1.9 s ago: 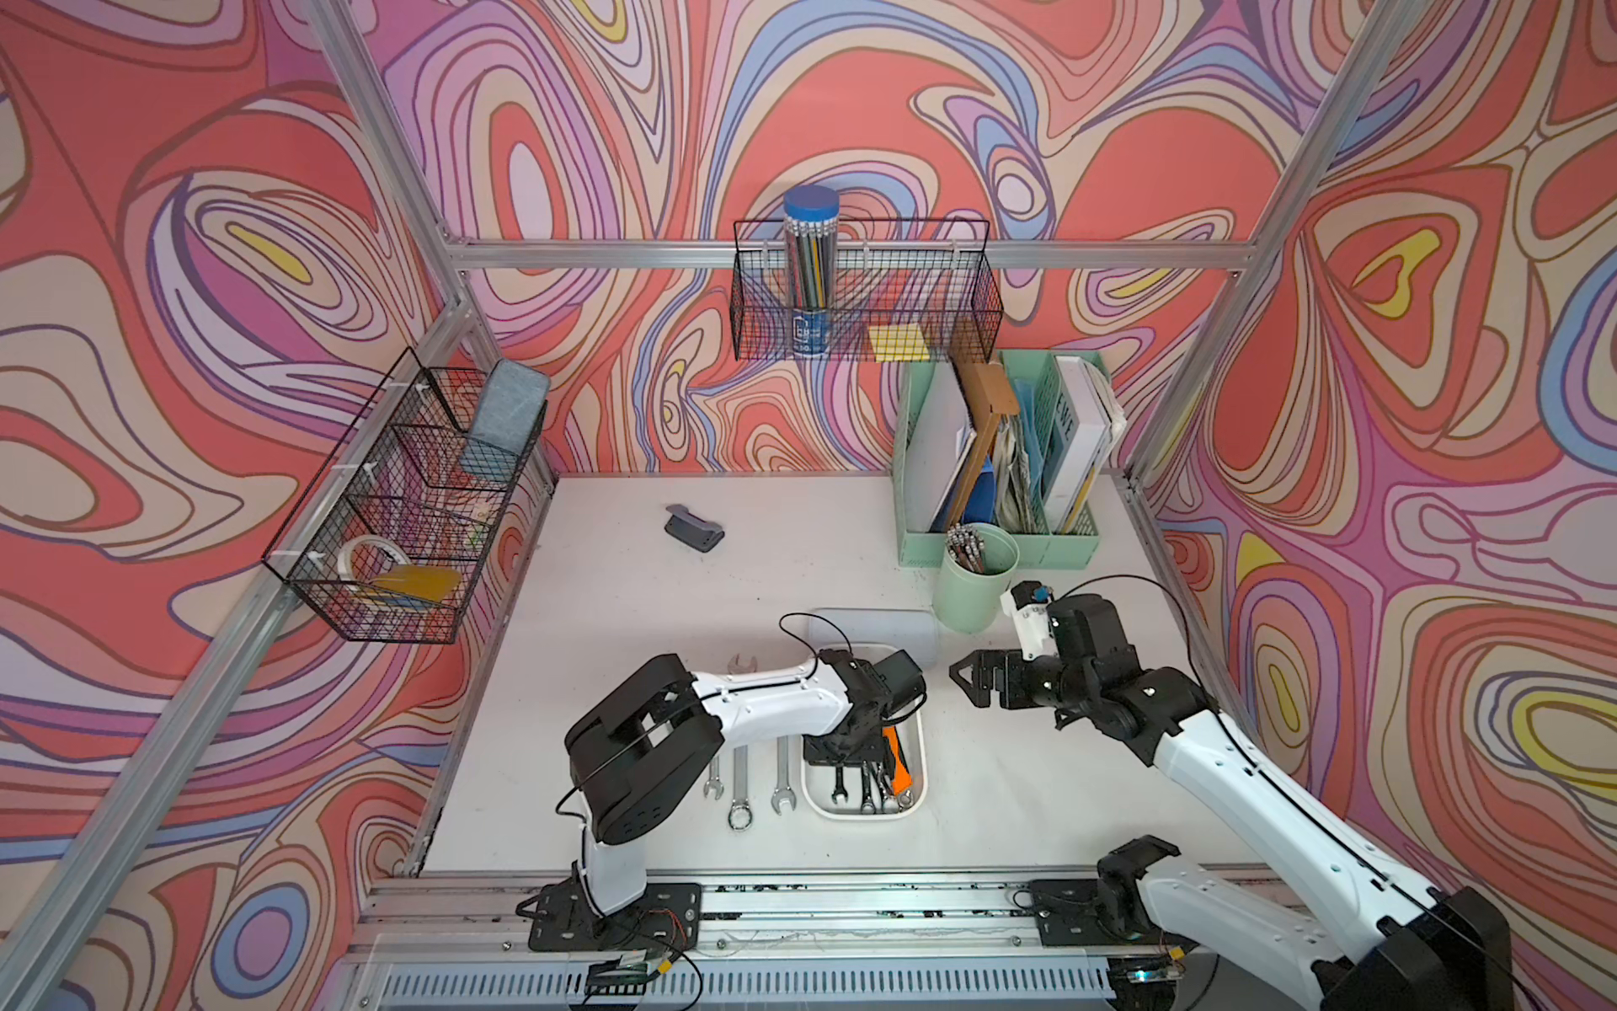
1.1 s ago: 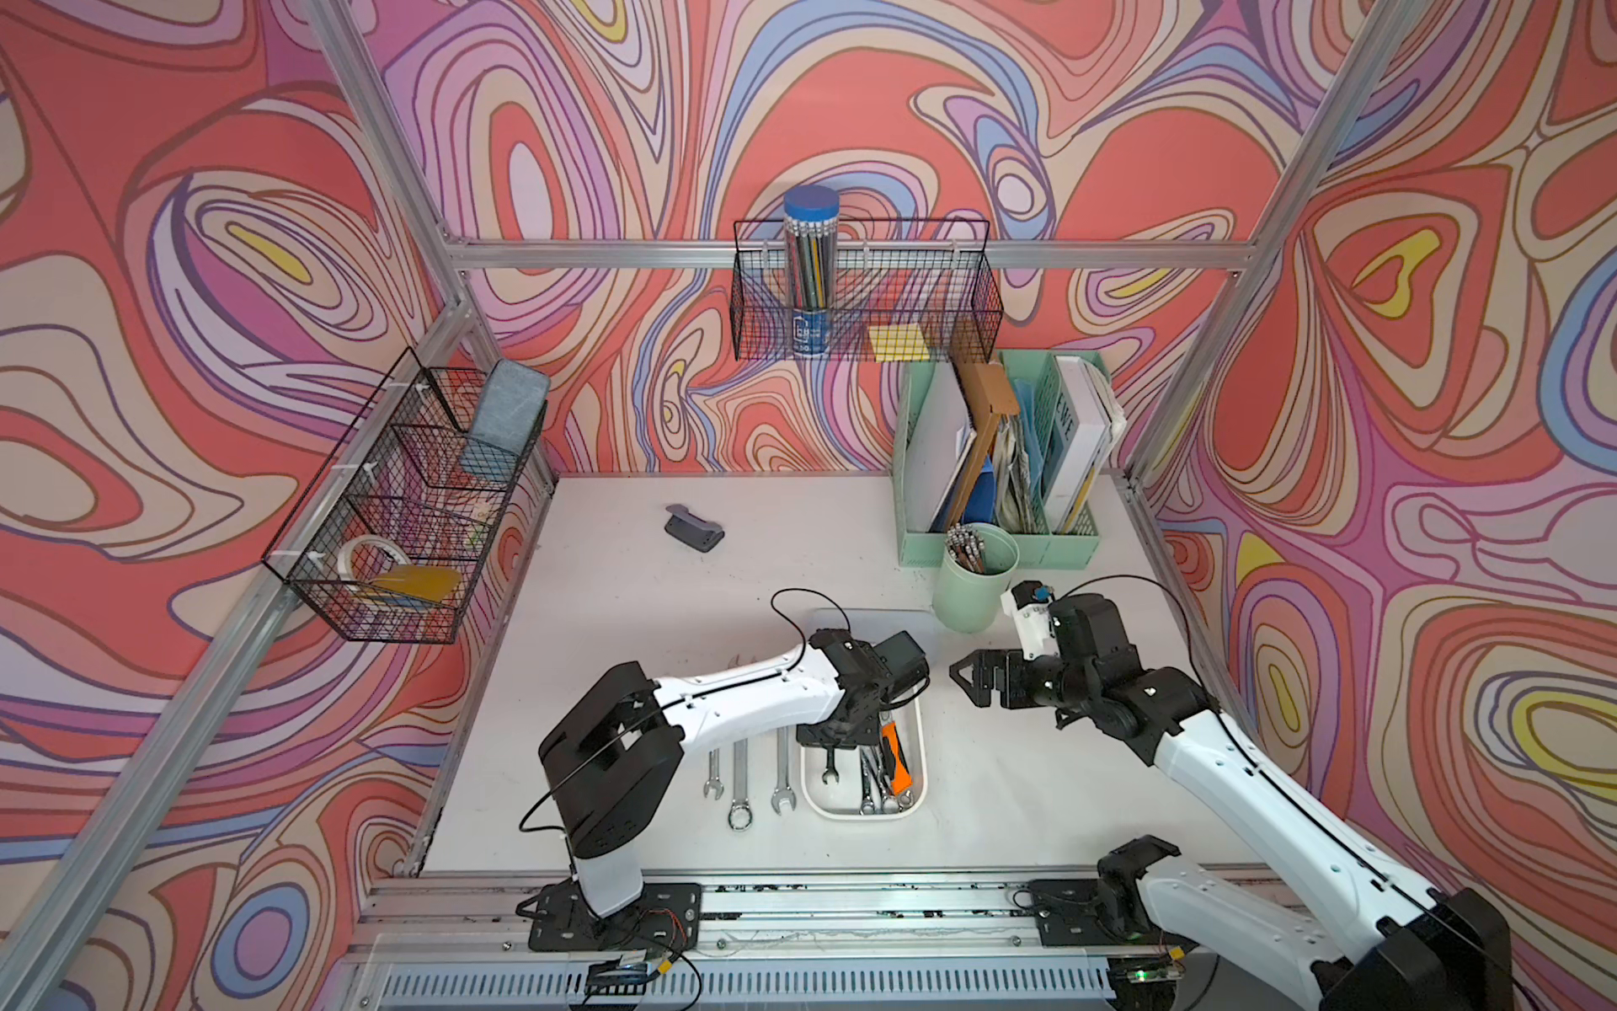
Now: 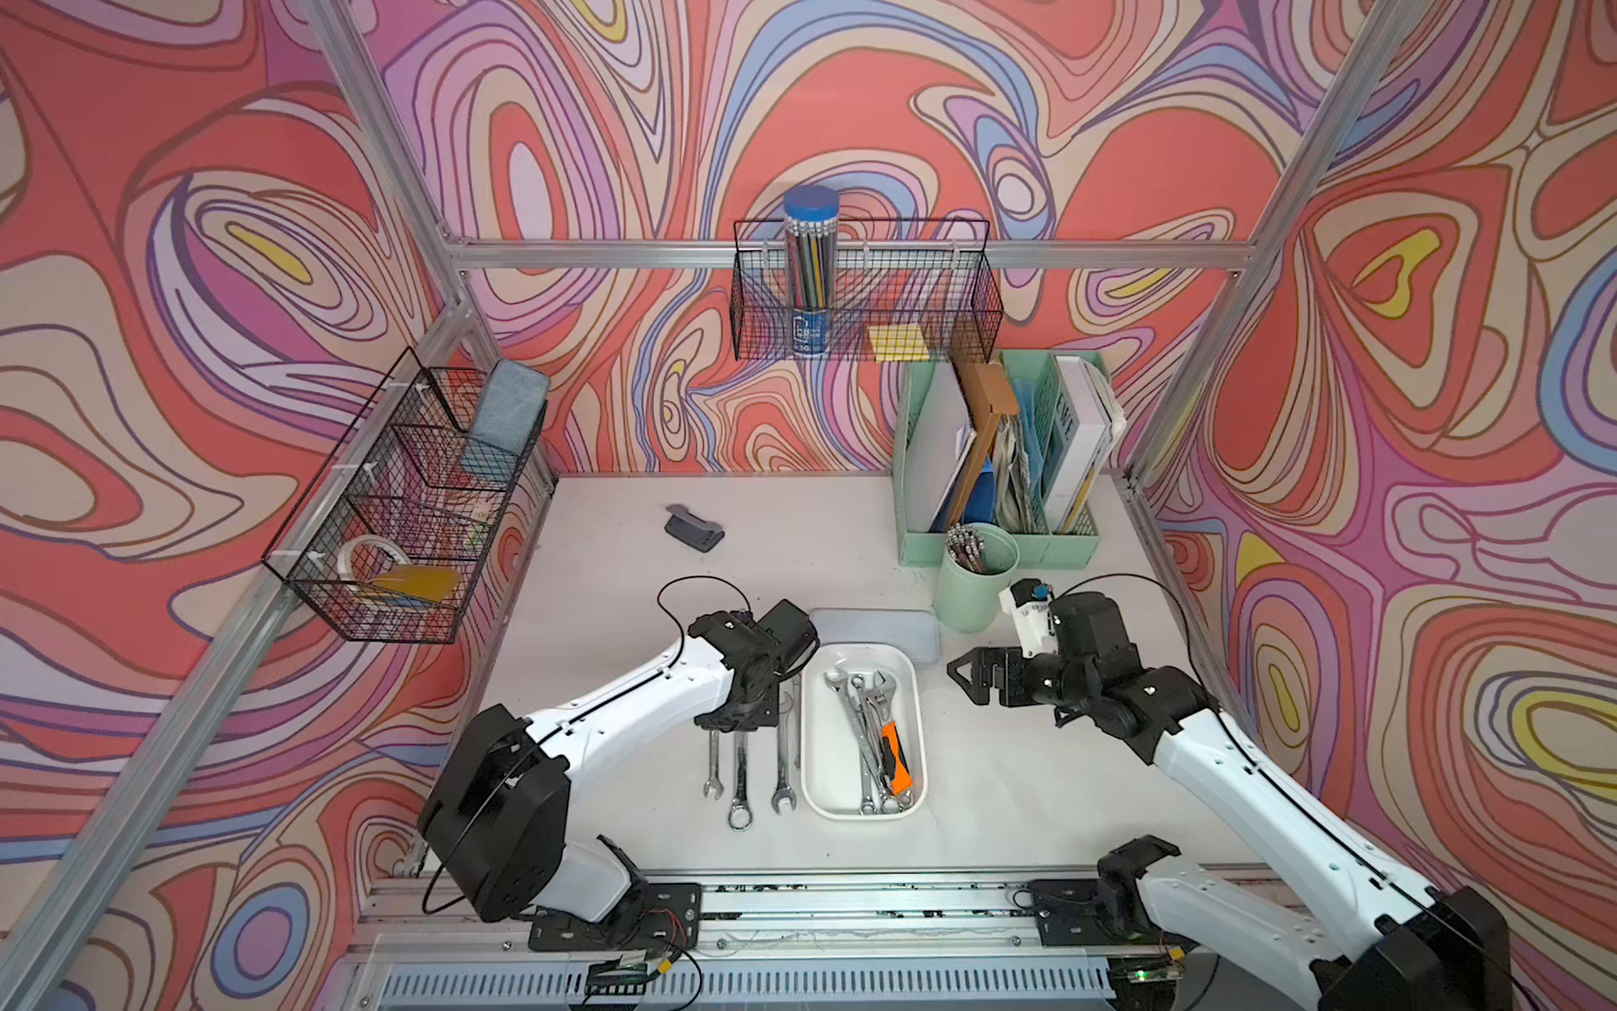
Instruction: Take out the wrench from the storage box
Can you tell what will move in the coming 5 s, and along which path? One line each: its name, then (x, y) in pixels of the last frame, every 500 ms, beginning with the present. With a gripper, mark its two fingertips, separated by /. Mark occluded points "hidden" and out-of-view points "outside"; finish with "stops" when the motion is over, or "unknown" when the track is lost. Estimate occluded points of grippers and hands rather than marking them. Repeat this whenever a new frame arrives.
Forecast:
white storage box: (864, 733) (864, 733) (879, 733) (884, 733) (884, 733) (889, 733) (907, 736) stops
small silver wrench: (743, 698) (798, 715) (802, 717) (803, 718) (804, 718) (814, 724) (834, 741) stops
long silver combination wrench: (862, 738) (862, 738) (876, 738) (882, 738) (882, 738) (886, 739) (902, 743) stops
medium silver combination wrench: (864, 753) (864, 753) (879, 753) (884, 753) (884, 753) (888, 754) (902, 758) stops
orange-handled adjustable wrench: (889, 738) (889, 738) (906, 738) (912, 738) (912, 738) (916, 739) (932, 743) stops
silver open-ended wrench: (872, 736) (872, 736) (886, 736) (892, 736) (892, 736) (896, 736) (915, 738) stops
robot's left gripper: (730, 715)/(740, 715) (771, 712)/(791, 711) (793, 722)/(813, 721) (796, 714)/(816, 713) (796, 721)/(812, 721) (806, 728)/(818, 728) (829, 759)/(833, 759) (808, 757)/(819, 757) (784, 689)/(820, 692) (756, 689)/(813, 695) (765, 688)/(821, 694)
robot's right gripper: (951, 668)/(1005, 666) (951, 669)/(1005, 667) (950, 665)/(1004, 662) (951, 664)/(1005, 662) (951, 665)/(1006, 663) (952, 665)/(1007, 664) (952, 668)/(1007, 666) (952, 663)/(1007, 661) (945, 659)/(995, 658) (893, 710)/(935, 703) (880, 729)/(905, 723)

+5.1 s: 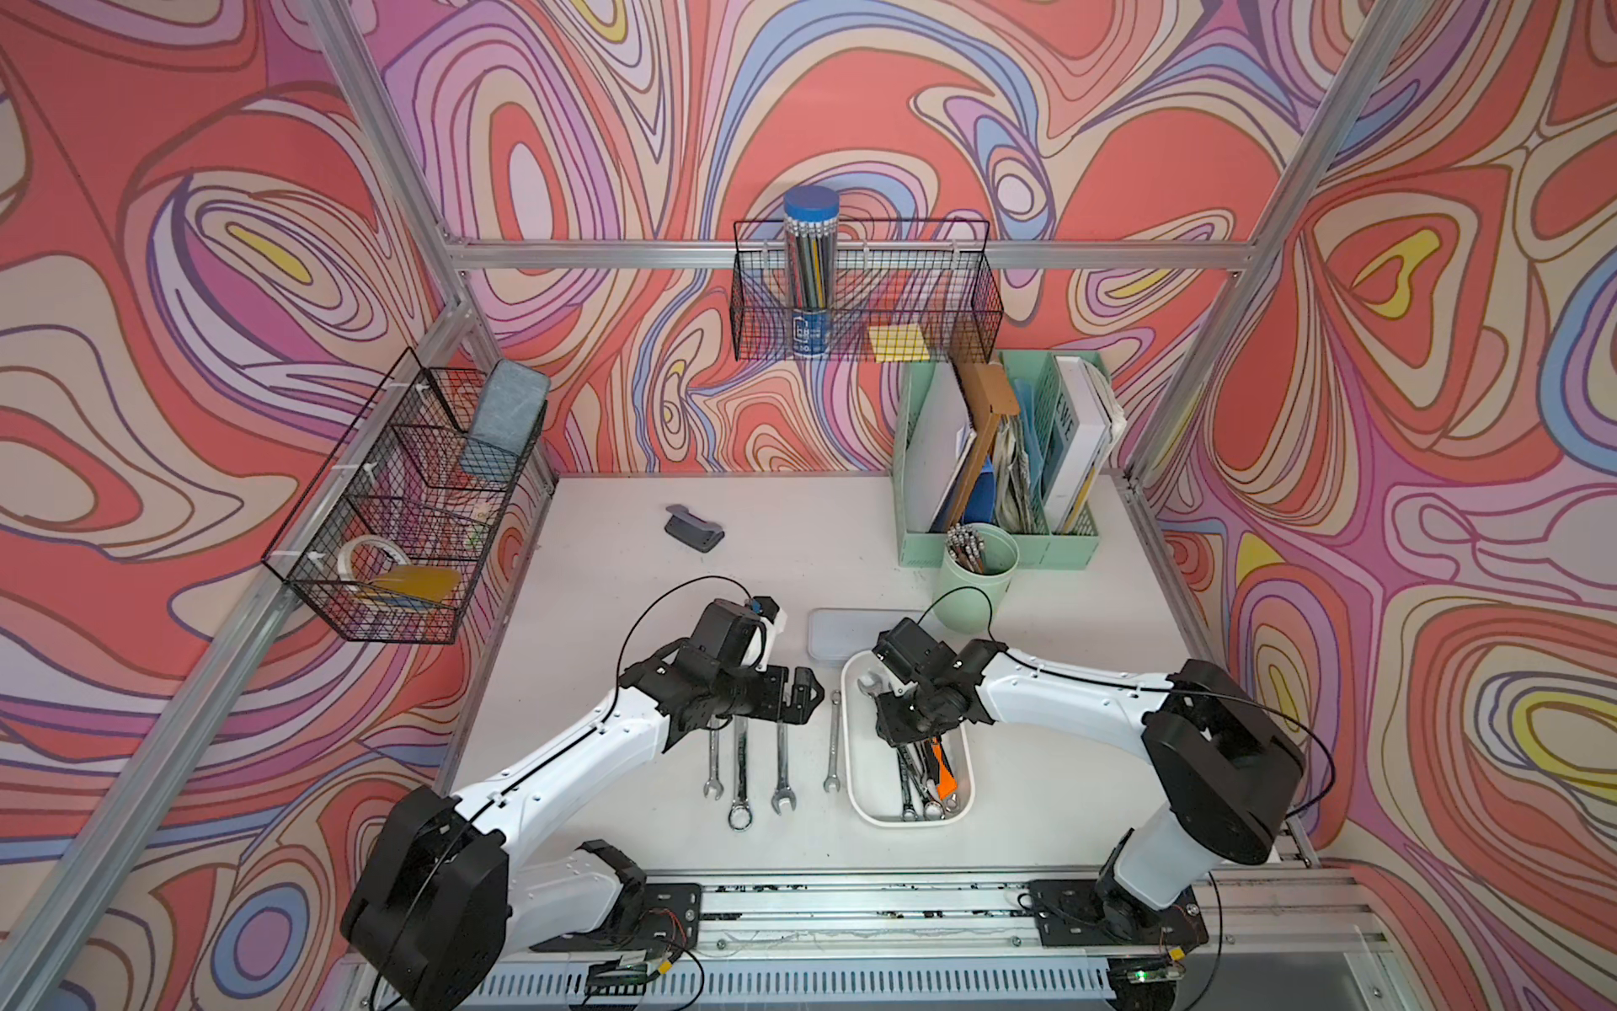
long silver combination wrench: (902, 743) (902, 743) (901, 749) (900, 754) (901, 754) (902, 755) (903, 756) (904, 756) (905, 756) (911, 739) (950, 736)
robot's right gripper: (880, 731)/(902, 725) (878, 721)/(892, 717) (873, 732)/(886, 728) (873, 742)/(885, 737) (872, 735)/(883, 732) (878, 712)/(881, 711) (881, 742)/(899, 737) (885, 753)/(902, 747) (890, 748)/(900, 745) (895, 731)/(905, 727) (965, 680)/(977, 679)

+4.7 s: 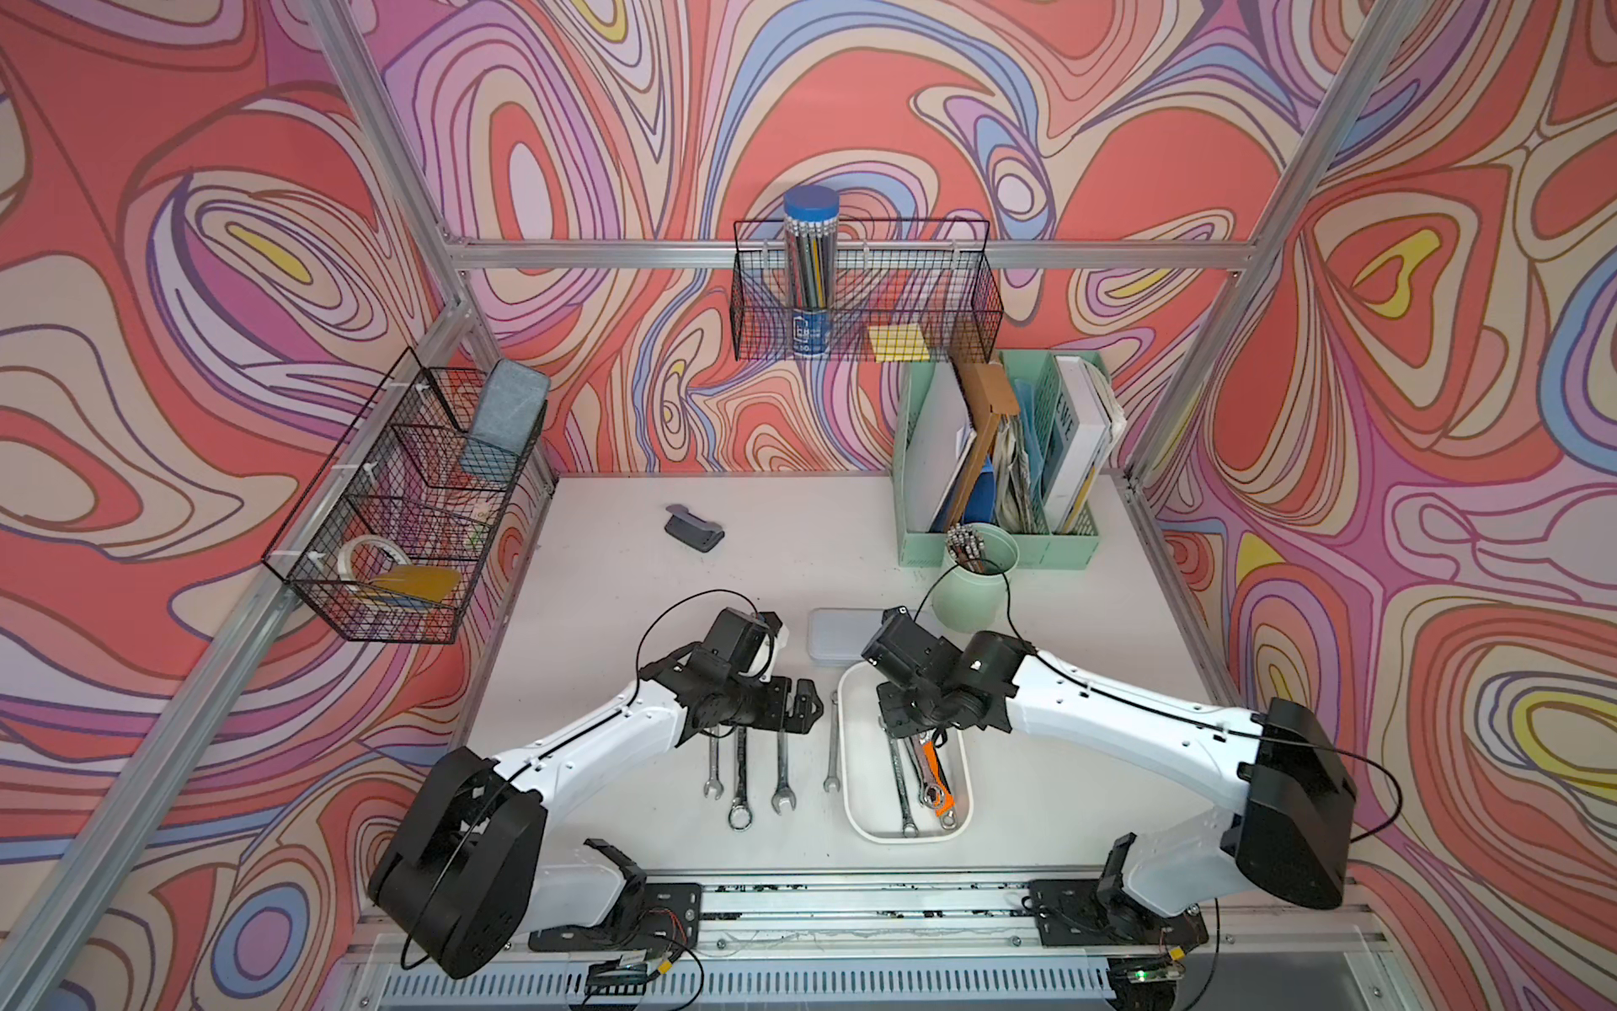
long silver combination wrench: (915, 730) (968, 739) stops
medium silver combination wrench: (897, 773) (897, 773) (897, 773) (897, 773) (897, 773) (897, 773) (892, 773) (885, 773) (891, 757) (959, 708) (1015, 736)
robot's right gripper: (896, 708)/(907, 705) (992, 696)/(1003, 696) (973, 728)/(984, 728) (967, 722)/(990, 722) (903, 713)/(930, 708) (880, 753)/(905, 748) (877, 763)/(897, 760) (874, 761)/(883, 759) (881, 738)/(890, 737) (944, 694)/(954, 694) (1007, 717)/(1017, 717)

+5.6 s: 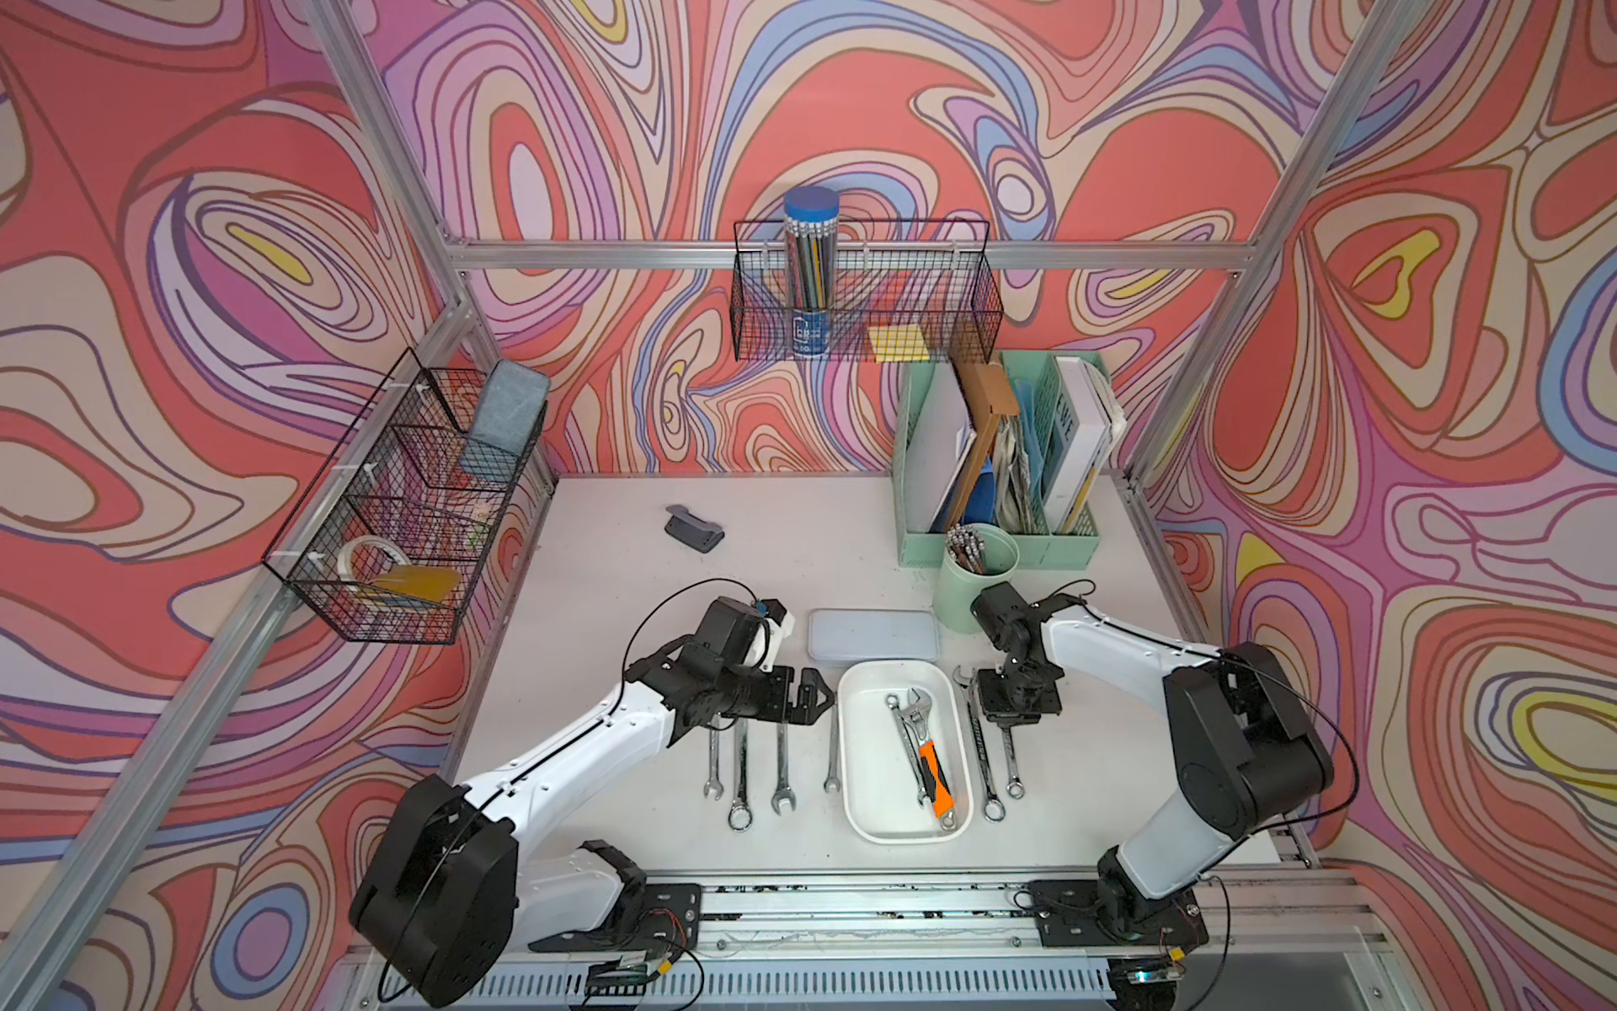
orange-handled adjustable wrench: (930, 756) (930, 756) (930, 756) (930, 756) (929, 756) (923, 760) (928, 761) (930, 759) (942, 718) (1031, 700) (1041, 695)
robot's right gripper: (1002, 722)/(1011, 722) (996, 700)/(1019, 700) (901, 719)/(929, 714) (917, 745)/(940, 740) (916, 763)/(938, 758) (906, 760)/(927, 756) (912, 759)/(936, 757) (916, 756)/(933, 754) (930, 704)/(948, 702) (1016, 692)/(1035, 691) (1027, 692)/(1045, 690)

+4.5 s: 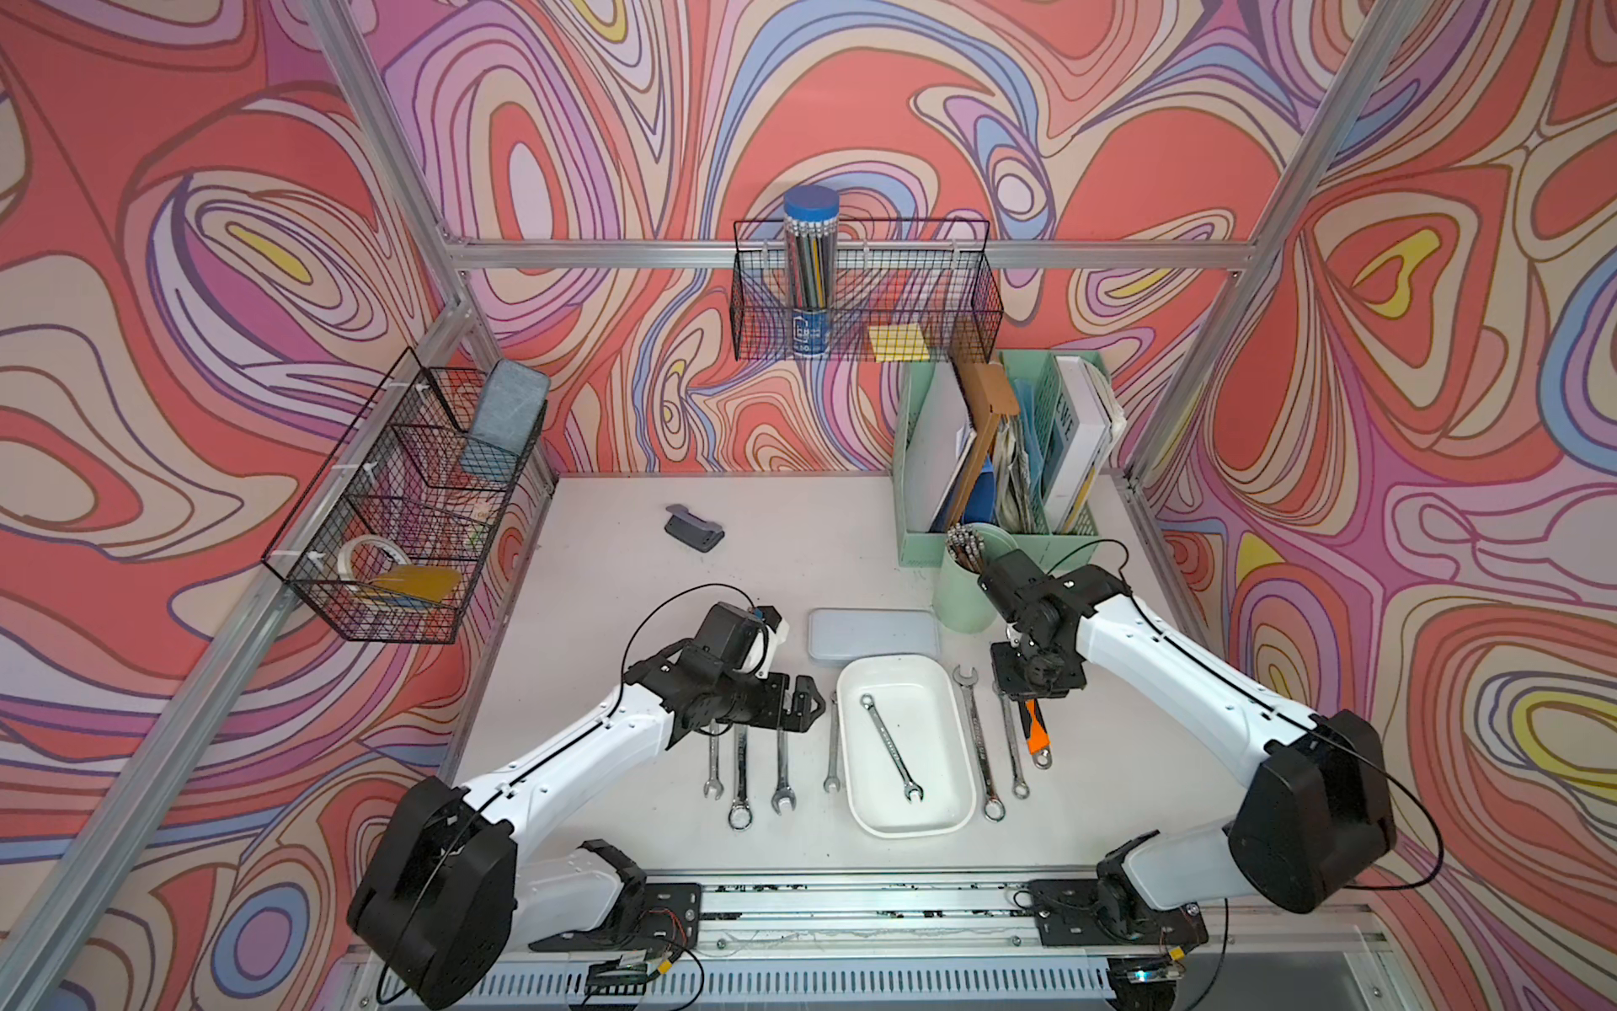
silver open-ended wrench: (892, 748) (892, 748) (892, 748) (892, 748) (892, 748) (892, 748) (892, 748) (892, 748) (887, 748) (907, 725) (985, 678)
robot's right gripper: (1016, 692)/(1035, 691) (1027, 692)/(1045, 690) (1027, 708)/(1044, 706) (1032, 707)/(1052, 705) (1030, 685)/(1058, 684) (905, 709)/(940, 701) (866, 740)/(894, 732) (872, 744)/(890, 739) (878, 740)/(887, 737) (895, 717)/(905, 714) (975, 664)/(985, 663)

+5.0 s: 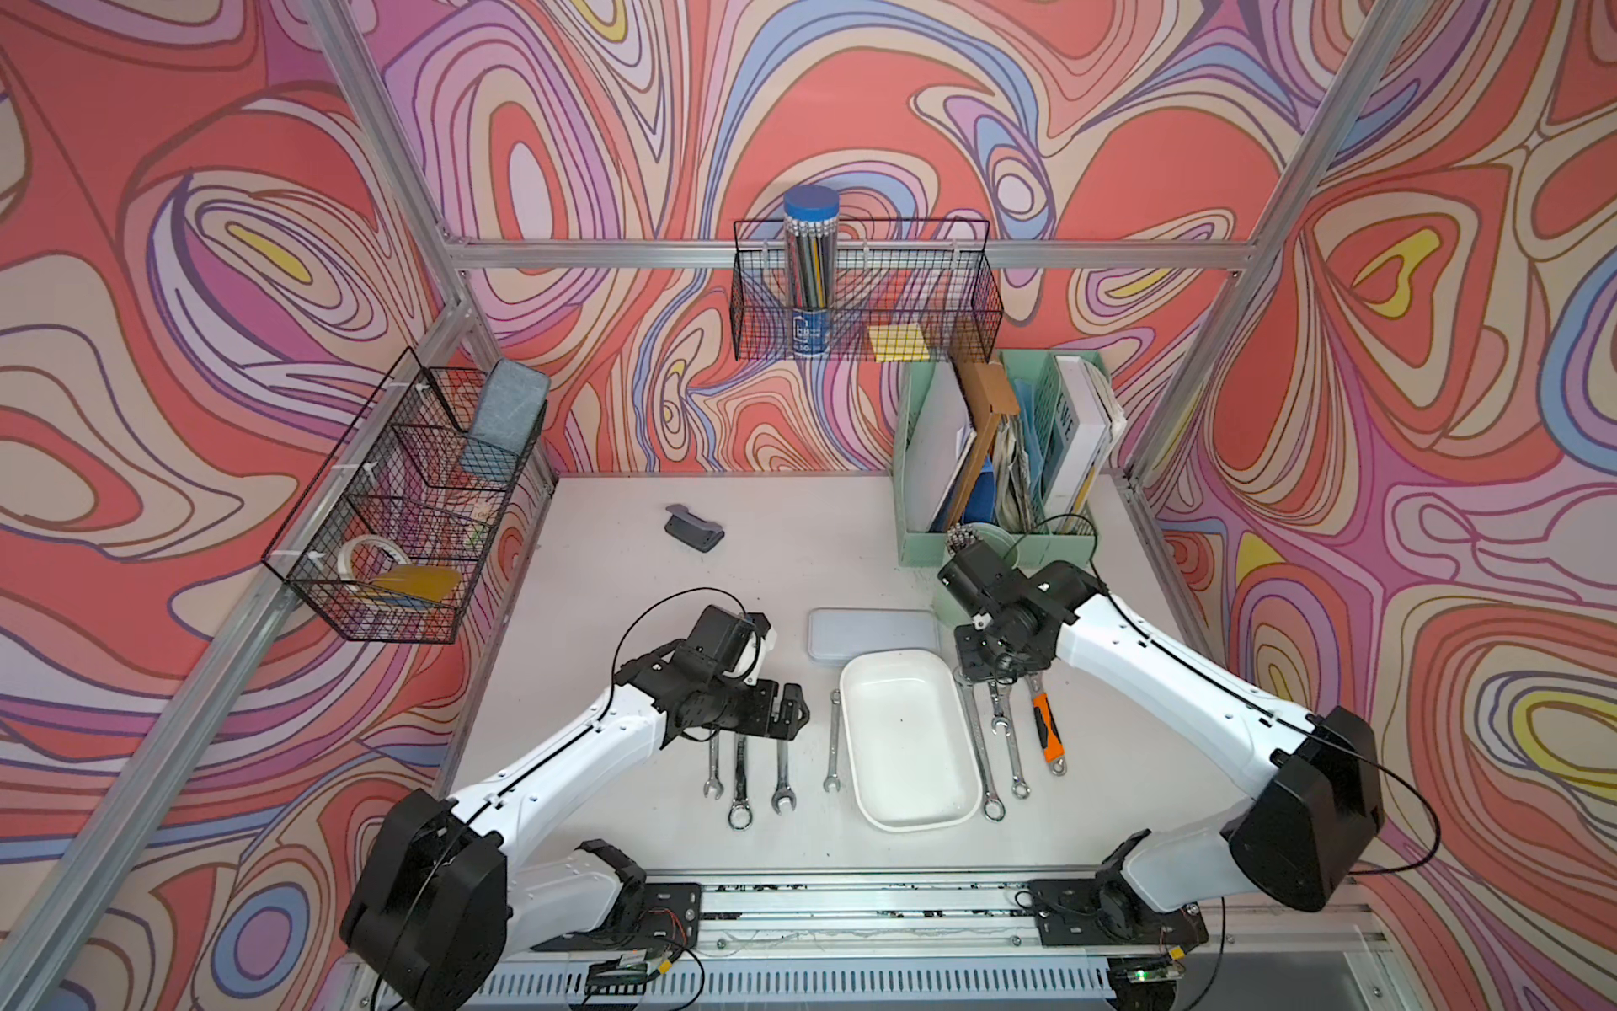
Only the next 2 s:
silver open-ended wrench: (990, 675) (1069, 672) (1078, 685) (1081, 703) (1081, 710)
robot's right gripper: (983, 664)/(993, 662) (1059, 662)/(1069, 661) (1071, 680)/(1081, 679) (1073, 698)/(1084, 697) (1067, 699)/(1088, 697)

